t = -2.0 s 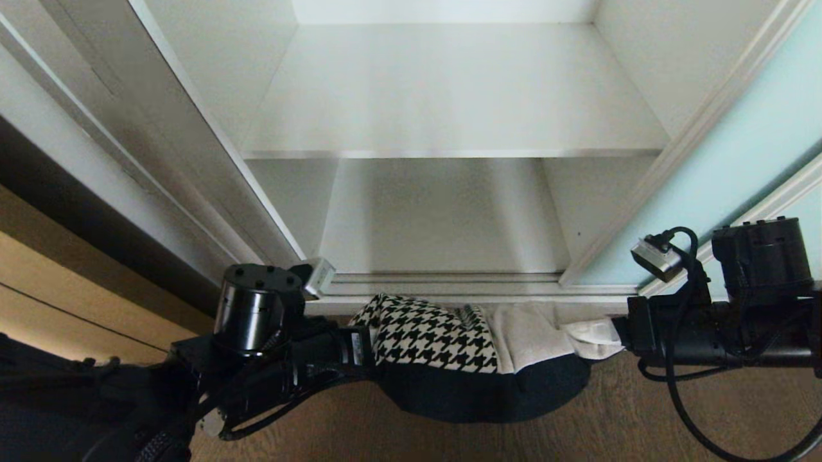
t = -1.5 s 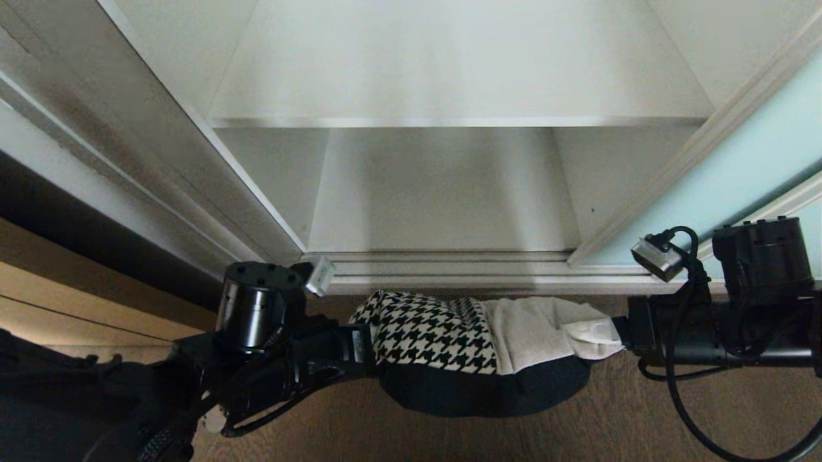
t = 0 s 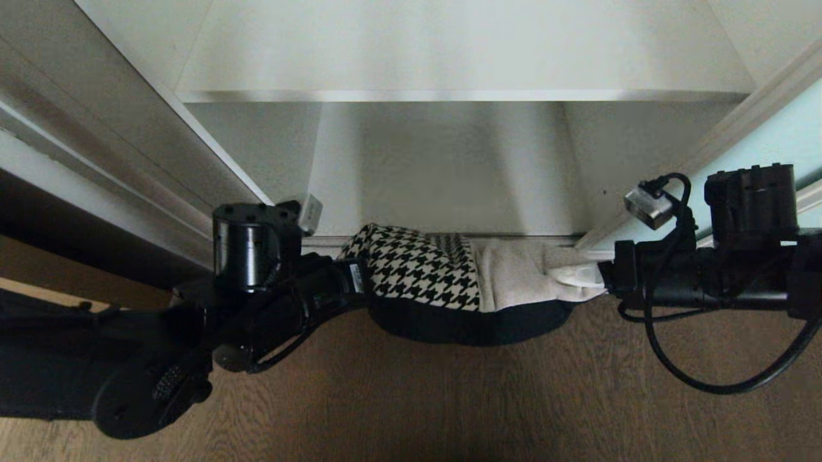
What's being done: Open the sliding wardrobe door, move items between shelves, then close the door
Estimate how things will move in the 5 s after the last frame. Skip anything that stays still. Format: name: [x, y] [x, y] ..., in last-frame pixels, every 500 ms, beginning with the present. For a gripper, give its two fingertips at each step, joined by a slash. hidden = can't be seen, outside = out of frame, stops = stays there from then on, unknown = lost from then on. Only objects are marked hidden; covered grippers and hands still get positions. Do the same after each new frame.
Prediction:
houndstooth patchwork cushion: [467, 285] [458, 246] [448, 207] [446, 185] [443, 191] [439, 211] [432, 226] [433, 215] stops
pale blue sliding wardrobe door: [794, 235] [790, 236] [786, 237] [786, 237] [786, 237] [786, 237] [786, 237] [786, 237] [786, 238] [788, 246] [792, 294]
robot's left gripper: [366, 262]/[369, 262] [359, 210]/[362, 209] [356, 181]/[358, 181] [345, 160]/[347, 159] [343, 159]/[346, 159] [353, 242]/[355, 242] [350, 286]/[352, 286] [353, 263]/[355, 262] stops
robot's right gripper: [547, 271]/[549, 273] [536, 217]/[537, 219] [519, 187]/[520, 189] [530, 164]/[532, 166] [540, 160]/[541, 162] [519, 231]/[521, 232] [514, 257]/[516, 258] stops

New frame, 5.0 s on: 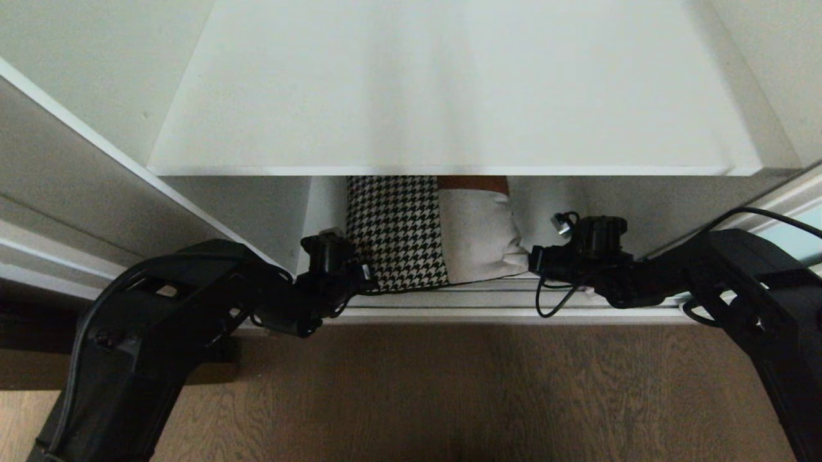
pale blue sliding wardrobe door: [792, 294] [794, 320] stops
robot's left gripper: [352, 266]/[354, 266] [350, 265]/[351, 265] [338, 261]/[359, 258] [329, 260]/[364, 254] [328, 259]/[371, 254] [297, 263]/[350, 257] [279, 302]/[337, 294] [287, 328]/[326, 321] [265, 328]/[266, 328] [191, 339]/[192, 339] [87, 359]/[89, 358]
robot's right gripper: [511, 254]/[512, 255] [511, 255]/[512, 256] [511, 255]/[513, 256] [506, 251]/[518, 258] [505, 252]/[523, 262] [520, 271]/[543, 282] [537, 310]/[563, 322] [549, 361]/[568, 365] [590, 379]/[590, 379] [629, 403]/[629, 403] [657, 430]/[658, 430]

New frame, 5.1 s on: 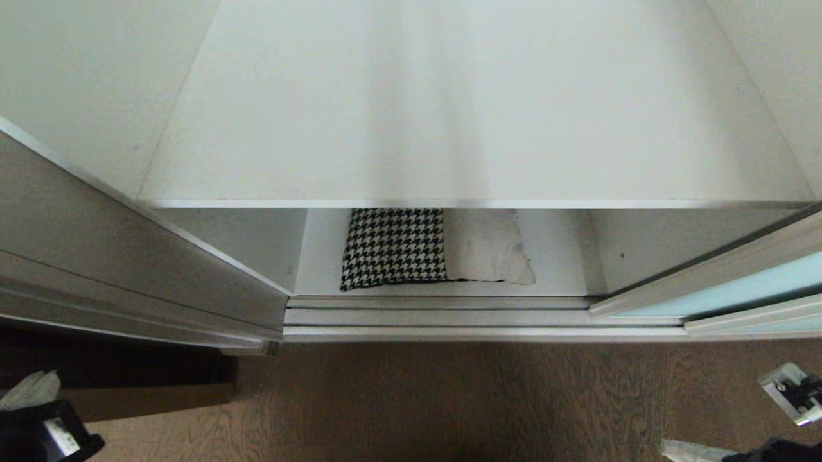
robot's left gripper: [51, 370]/[53, 370] outside outside outside outside stops
robot's right gripper: [664, 440]/[665, 440] outside outside outside outside outside outside outside outside outside outside

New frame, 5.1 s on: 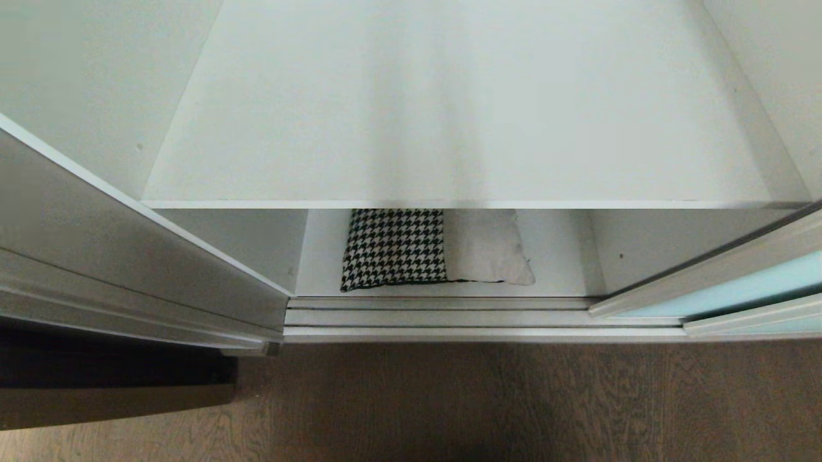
houndstooth patchwork cushion: [435, 218] [435, 217] [435, 210] [433, 175] [432, 167] [405, 167] [379, 168] [354, 168] stops
pale blue sliding wardrobe door: [794, 320] [794, 318] [792, 311] [787, 260] [786, 248] [776, 238] [765, 229] [755, 221] stops

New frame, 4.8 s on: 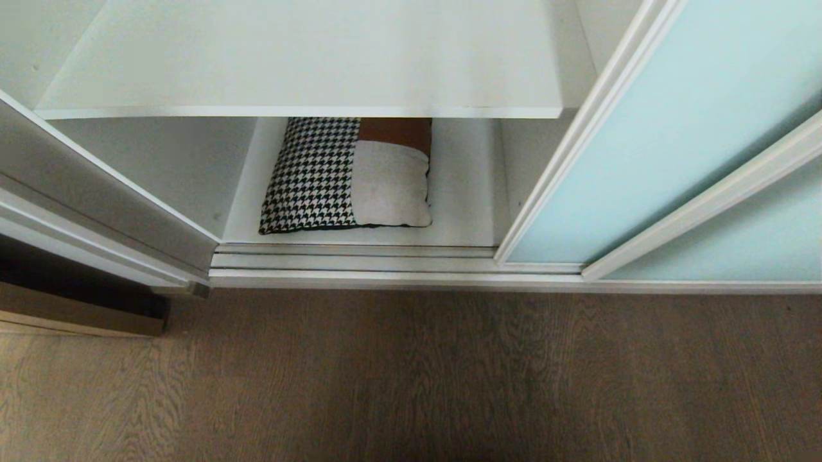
pale blue sliding wardrobe door: [753, 222] [753, 222] [753, 222] [753, 222] [753, 222] [757, 226] [750, 219] [743, 209] [738, 198] [732, 187] [727, 178]

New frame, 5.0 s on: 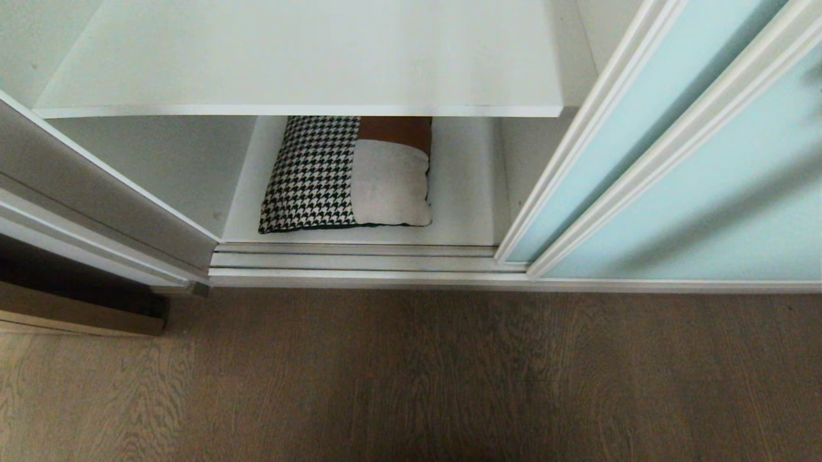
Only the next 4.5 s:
pale blue sliding wardrobe door: [727, 178] [723, 173] [721, 171] [716, 167] [710, 163] [671, 153] [632, 143] [570, 135] [505, 130] [459, 126]
robot's right gripper: outside [789, 78]/[789, 80] [743, 85]/[743, 87] [735, 82]/[735, 84] [704, 78]/[704, 79] [626, 65]/[627, 66] [501, 83]/[502, 85] [721, 42]/[720, 45] outside outside

